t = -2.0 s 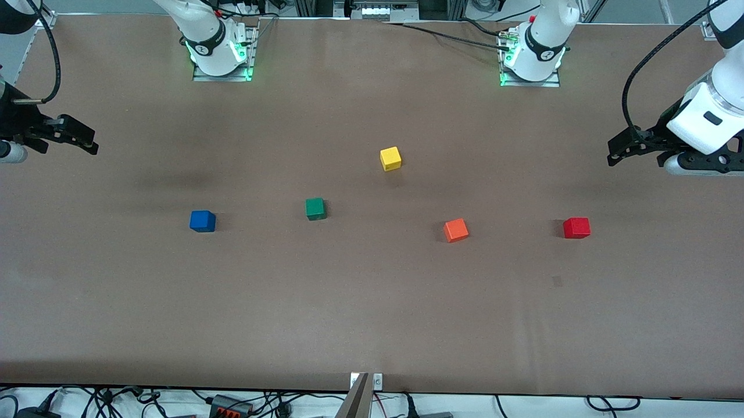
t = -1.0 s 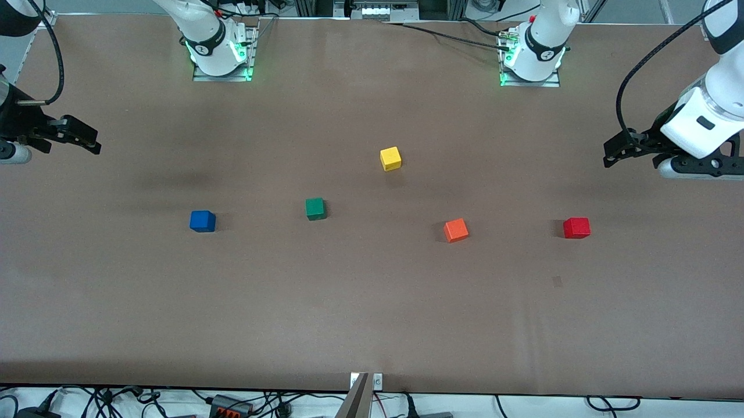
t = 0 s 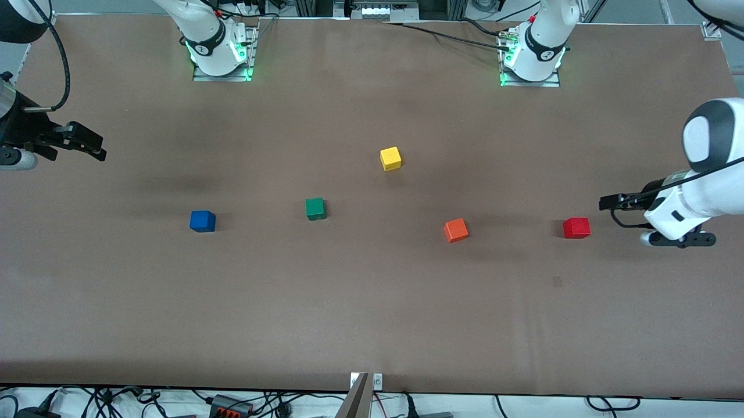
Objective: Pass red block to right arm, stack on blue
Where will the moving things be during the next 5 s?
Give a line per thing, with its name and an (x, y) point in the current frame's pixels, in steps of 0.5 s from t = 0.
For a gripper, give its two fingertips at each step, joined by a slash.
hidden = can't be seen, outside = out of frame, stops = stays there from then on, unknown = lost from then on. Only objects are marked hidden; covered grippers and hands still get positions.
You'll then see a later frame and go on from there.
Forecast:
red block: (577, 228) (577, 228) (577, 228) (579, 228) (582, 227) (549, 210) (514, 193) (449, 186) (385, 178) (344, 171) (329, 168)
robot's left gripper: (601, 206)/(638, 206) (575, 227)/(608, 229) (560, 229)/(590, 232) (567, 229)/(585, 230) (574, 226)/(593, 229) (569, 202)/(589, 209) (506, 185)/(523, 200) (436, 167)/(440, 192) (373, 169)/(375, 195) (334, 161)/(337, 187) (324, 158)/(327, 183)
robot's right gripper: (57, 156)/(102, 157) (57, 160)/(102, 161) (44, 156)/(90, 157) (38, 148)/(84, 150) (40, 145)/(86, 147) (40, 145)/(86, 147) (78, 152)/(117, 151) (173, 168)/(199, 162) (239, 173)/(252, 169) (290, 170)/(289, 166) (306, 170)/(298, 162)

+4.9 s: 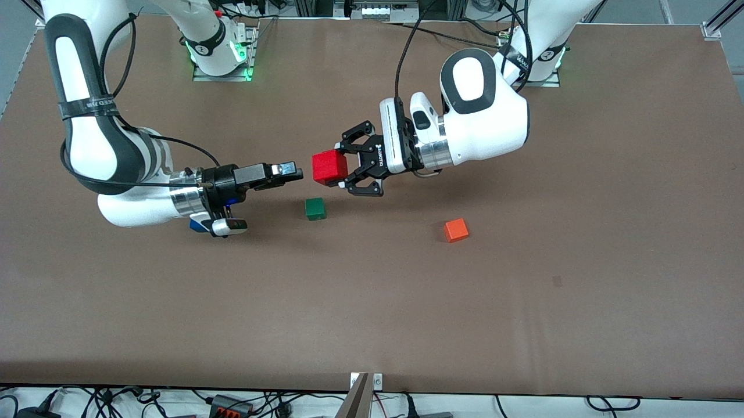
red block: (329, 167) (330, 168) (330, 168) (330, 169) (331, 170) (332, 170) (333, 171) (334, 171) (325, 174) (281, 191) (229, 211)
robot's left gripper: (324, 157)/(326, 183) (324, 160)/(327, 185) (325, 160)/(327, 185) (325, 160)/(327, 185) (325, 161)/(328, 186) (326, 161)/(328, 187) (326, 161)/(329, 187) (330, 152)/(335, 195) (371, 151)/(369, 196) (410, 149)/(405, 190) (455, 152)/(457, 188)
robot's right gripper: (303, 172)/(297, 166) (310, 170)/(297, 163) (326, 172)/(312, 166) (334, 172)/(320, 168) (337, 172)/(323, 167) (341, 170)/(331, 164) (341, 170)/(332, 163) (342, 169)/(333, 162) (336, 171)/(328, 163) (289, 192)/(292, 184) (224, 211)/(237, 204)

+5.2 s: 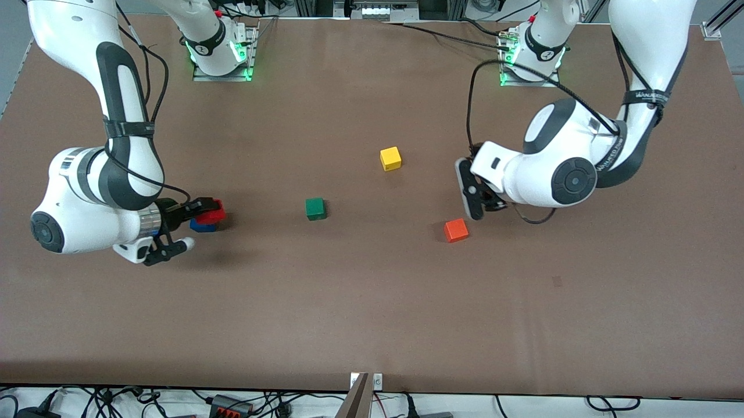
red block: (209, 211) (183, 222) (187, 222) (191, 218) (194, 214) stops
robot's left gripper: (468, 159)/(477, 194) (519, 169)/(545, 197) (569, 174)/(609, 193) (601, 193)/(648, 195) (598, 169)/(645, 170) (602, 155)/(649, 156) stops
robot's right gripper: (202, 212)/(217, 205) (172, 220)/(191, 217) (175, 219)/(195, 218) (174, 215)/(194, 213) (184, 213)/(204, 212) (183, 212)/(203, 211) (183, 212)/(203, 211) (173, 206)/(206, 206) (144, 203)/(182, 203) (92, 207)/(137, 209) (59, 199)/(107, 204)

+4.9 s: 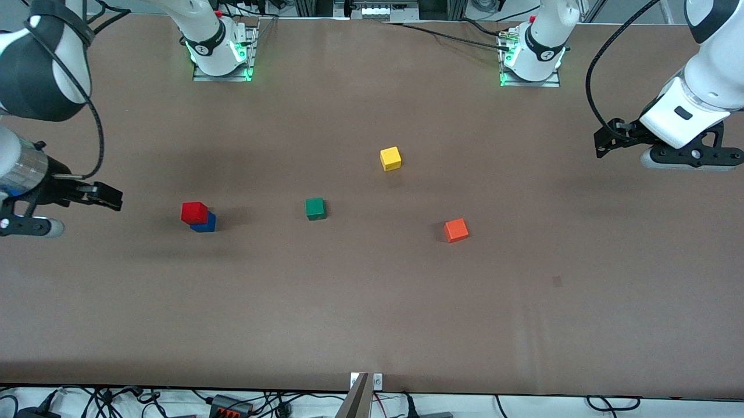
robot's left gripper: (599, 154)/(646, 156) (598, 154)/(645, 156) (597, 154)/(644, 156) (602, 153)/(649, 155) (602, 154)/(650, 157) (595, 153)/(641, 157) (596, 146)/(643, 150) (598, 144)/(645, 148) (598, 144)/(645, 148) (604, 143)/(652, 147) (603, 139)/(652, 144)
robot's right gripper: (71, 202)/(117, 206) (27, 185)/(75, 190) (22, 176)/(68, 180) (38, 163)/(82, 166) (45, 152)/(88, 155) (41, 150)/(86, 152) (39, 148)/(84, 151) (39, 148)/(84, 151) (41, 149)/(86, 152) (55, 154)/(100, 154) (52, 153)/(98, 154)

